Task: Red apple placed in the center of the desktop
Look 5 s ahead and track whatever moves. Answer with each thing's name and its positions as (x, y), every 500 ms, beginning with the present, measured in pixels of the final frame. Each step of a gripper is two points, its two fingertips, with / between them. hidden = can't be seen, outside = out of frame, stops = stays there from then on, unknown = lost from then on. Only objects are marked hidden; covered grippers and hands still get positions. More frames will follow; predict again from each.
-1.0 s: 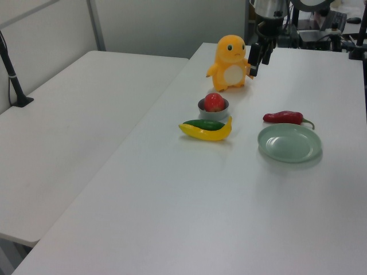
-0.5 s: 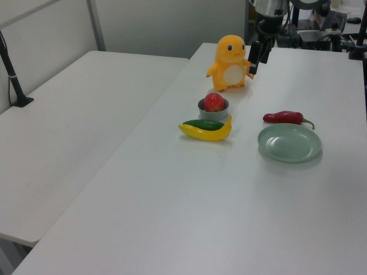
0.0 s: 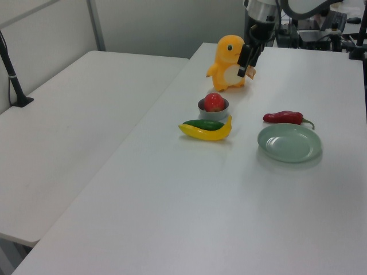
red apple: (214, 103) (214, 103) (214, 103) (214, 103) (213, 103) (212, 102) (211, 102) (212, 98) (214, 92) (211, 89) (211, 108)
gripper: (252, 67)/(242, 77) (232, 74)/(223, 84) (225, 77)/(223, 90) (221, 88)/(222, 103) (218, 92)/(219, 107) (218, 97)/(219, 109) (217, 97)/(219, 108) (216, 94)/(217, 106) (220, 81)/(222, 92) (217, 84)/(220, 96) (214, 98)/(218, 111)

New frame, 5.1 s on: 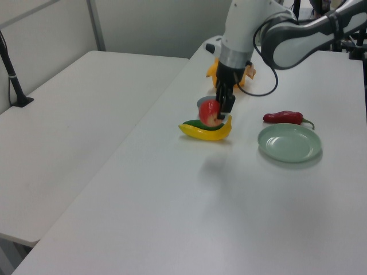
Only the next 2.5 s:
red apple: (212, 113) (225, 134) (229, 149) (232, 150) stops
gripper: (217, 105)/(220, 119) (233, 128)/(232, 141) (237, 142)/(236, 155) (236, 138)/(235, 157) (245, 109)/(239, 126) (257, 67)/(242, 77)

